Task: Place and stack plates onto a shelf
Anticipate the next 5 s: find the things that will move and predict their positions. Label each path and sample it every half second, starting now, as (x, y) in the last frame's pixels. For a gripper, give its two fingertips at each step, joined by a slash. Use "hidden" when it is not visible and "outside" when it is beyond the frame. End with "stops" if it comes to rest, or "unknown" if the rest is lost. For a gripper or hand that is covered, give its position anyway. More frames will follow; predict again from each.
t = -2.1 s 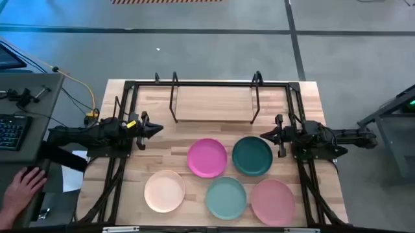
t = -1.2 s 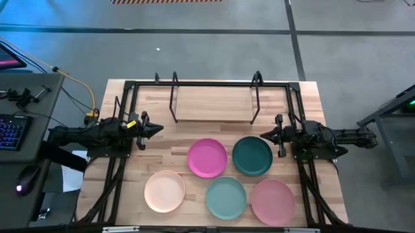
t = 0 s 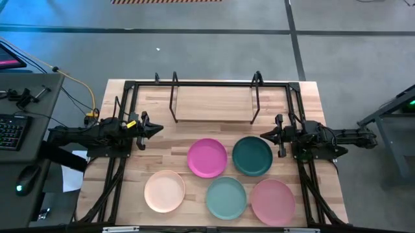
light teal plate: (226, 198) (226, 198) (226, 198) (226, 198) (226, 198) (226, 198) (226, 198) (226, 198) (226, 198) (225, 195) (217, 175)
robot's right gripper: (260, 136)/(260, 136) (260, 136)/(260, 136) (260, 136)/(260, 136) (260, 136)/(260, 136) (260, 136)/(260, 136) (281, 120)/(281, 120) (242, 138)/(242, 138) (235, 181)/(240, 178) (238, 190)/(244, 186) (241, 188)/(241, 188) (227, 152)/(227, 152)

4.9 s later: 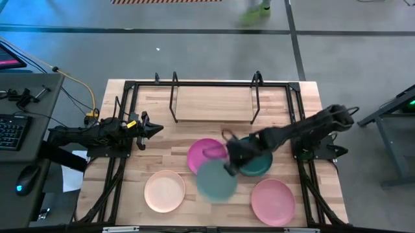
light teal plate: (217, 181) (220, 151) (223, 122) (225, 109) (226, 107) (228, 108) (228, 108) (228, 108) (231, 107) stops
robot's right gripper: (230, 164)/(230, 164) (226, 113)/(226, 113) (239, 106)/(239, 106) (242, 101)/(242, 101) (240, 99)/(244, 99) (216, 115)/(222, 114) (199, 115)/(203, 111) (204, 114)/(205, 114) (213, 109)/(213, 109) (213, 103)/(213, 103) (214, 114)/(214, 114)

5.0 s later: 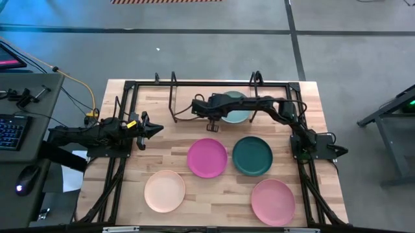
robot's right gripper: (214, 114)/(214, 114) (219, 106)/(219, 106) (231, 94)/(231, 94) (282, 87)/(282, 87) (273, 103)/(273, 103) (265, 103)/(265, 103) (257, 101)/(257, 101) (254, 102)/(254, 102) (255, 100)/(255, 100) (266, 87)/(266, 87) (245, 95)/(245, 95)

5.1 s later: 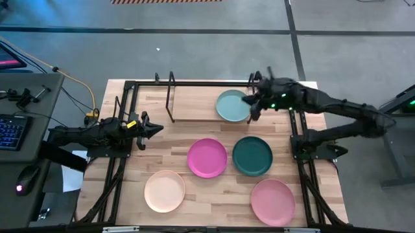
robot's right gripper: (242, 99)/(242, 99) (223, 108)/(223, 108) (221, 105)/(221, 105) (217, 105)/(217, 105) (214, 103)/(214, 103) (218, 101)/(218, 101) (223, 127)/(223, 127) (234, 134)/(234, 134) (250, 138)/(250, 138) (249, 132)/(249, 132) (248, 127)/(248, 127)

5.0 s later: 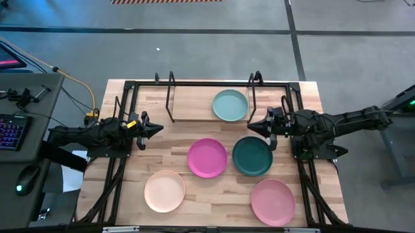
pale peach plate: (165, 191) (165, 191) (165, 191) (165, 191) (165, 191) (166, 192) (183, 169) (209, 128) (227, 102) (230, 102) (230, 104)
robot's left gripper: (163, 128)/(163, 128) (161, 127)/(161, 127) (158, 124)/(157, 125) (158, 153)/(158, 158) (158, 170)/(157, 176) (158, 172)/(159, 178) (163, 167)/(163, 168) (196, 117)/(196, 117) (209, 97)/(209, 97) (215, 96)/(215, 96) (215, 94)/(218, 96)
robot's right gripper: (248, 126)/(248, 126) (250, 116)/(250, 116) (250, 116)/(250, 116) (249, 117)/(249, 117) (249, 126)/(249, 126) (251, 131)/(251, 131) (251, 131)/(251, 131) (249, 131)/(249, 131) (248, 125)/(248, 125) (248, 123)/(248, 123) (248, 121)/(248, 121)

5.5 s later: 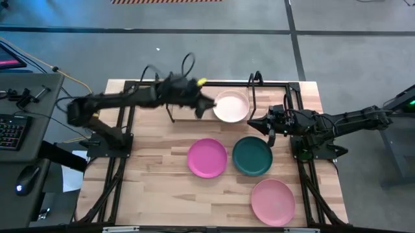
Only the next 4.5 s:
dark teal plate: (252, 156) (252, 156) (252, 156) (252, 156) (252, 156) (252, 157) (251, 157) (231, 153) (222, 149) (221, 143)
robot's left gripper: (214, 101)/(216, 104) (191, 110)/(191, 113) (177, 106)/(176, 111) (175, 108)/(174, 113) (175, 106)/(174, 111) (177, 107)/(177, 111) (176, 103)/(176, 108) (182, 112)/(182, 117) (193, 131)/(196, 136) (203, 135)/(206, 138)
robot's right gripper: (248, 122)/(248, 122) (233, 131)/(233, 131) (239, 149)/(239, 149) (270, 165)/(271, 165) (269, 160)/(276, 158) (267, 157)/(270, 156) (269, 148)/(269, 148) (246, 145)/(246, 145) (239, 138)/(239, 138) (239, 134)/(239, 134)

